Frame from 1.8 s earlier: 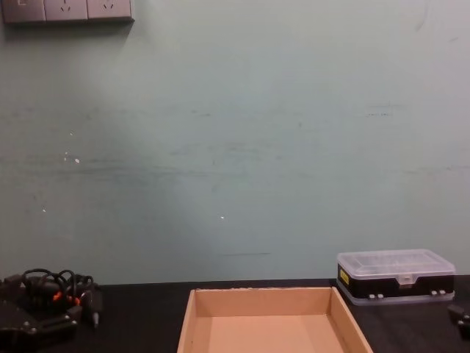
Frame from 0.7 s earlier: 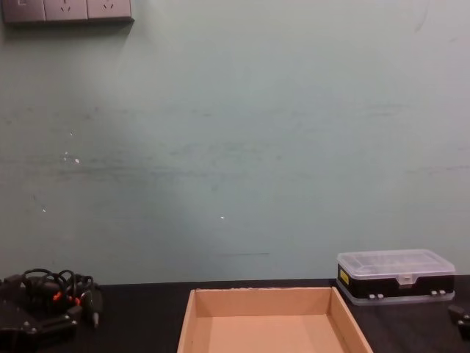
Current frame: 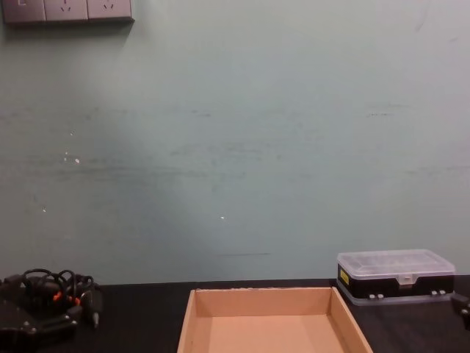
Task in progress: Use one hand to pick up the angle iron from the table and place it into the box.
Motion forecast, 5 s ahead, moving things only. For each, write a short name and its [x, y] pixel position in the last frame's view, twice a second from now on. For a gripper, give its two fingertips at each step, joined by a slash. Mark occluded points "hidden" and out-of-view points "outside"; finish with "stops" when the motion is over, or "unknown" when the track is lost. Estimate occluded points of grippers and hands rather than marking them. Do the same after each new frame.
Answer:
silver angle bracket: hidden hidden hidden hidden hidden hidden hidden hidden hidden [449, 346] [364, 282]
robot's right gripper: [457, 303]/outside outside outside outside outside outside outside outside outside outside/[468, 327] [348, 288]/[381, 264]

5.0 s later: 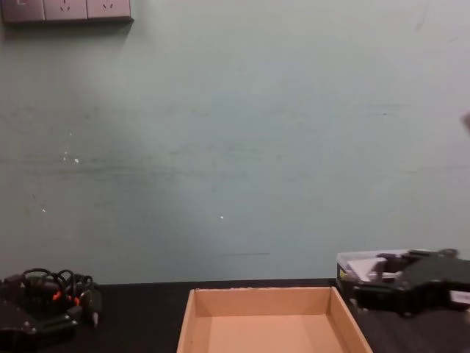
silver angle bracket: [364, 282] [322, 293] [295, 304] [292, 321] [300, 331] stops
robot's right gripper: [348, 288]/[381, 264] [297, 298]/[328, 279] [276, 307]/[305, 288] [271, 314]/[300, 295] [267, 317]/[306, 291] [267, 317]/[306, 291] [290, 305]/[332, 276] [353, 352]/[397, 314] outside outside outside

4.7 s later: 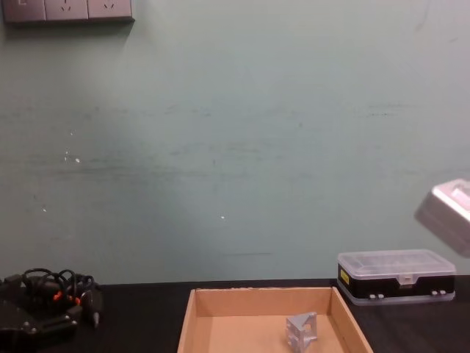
silver angle bracket: hidden hidden hidden hidden hidden hidden hidden [314, 313] [286, 320] [269, 327] [268, 334]
robot's right gripper: outside outside outside outside outside outside outside/[352, 338] [284, 301]/[305, 288] [246, 308]/[265, 295] [243, 318]/[262, 306] [242, 319]/[264, 305]

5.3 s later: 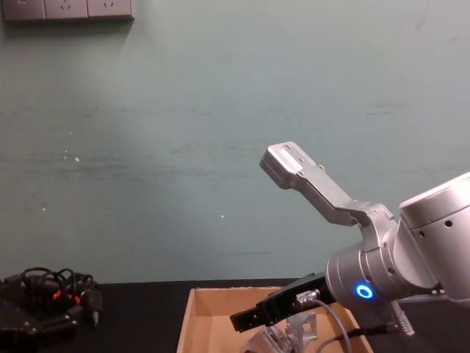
robot's right gripper: [236, 323]/[270, 302] [232, 325]/[275, 298] [239, 316]/[283, 287] outside/[285, 329] outside outside outside outside outside outside outside

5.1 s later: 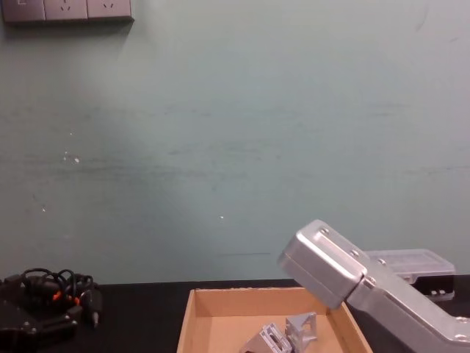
silver angle bracket: hidden hidden hidden hidden hidden [240, 308] [235, 326] [233, 338] hidden hidden hidden
robot's right gripper: outside outside outside outside outside [233, 318]/[254, 297] [227, 334]/[246, 314] [225, 346]/[244, 326] [224, 349]/[243, 329] outside/[250, 322] outside/[252, 317]

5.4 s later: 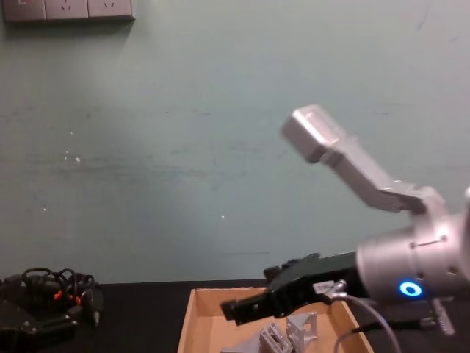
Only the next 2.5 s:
robot's right gripper: [226, 314]/[266, 280] [289, 273]/[340, 248] [340, 283]/[399, 261] [339, 281]/[398, 259] stops

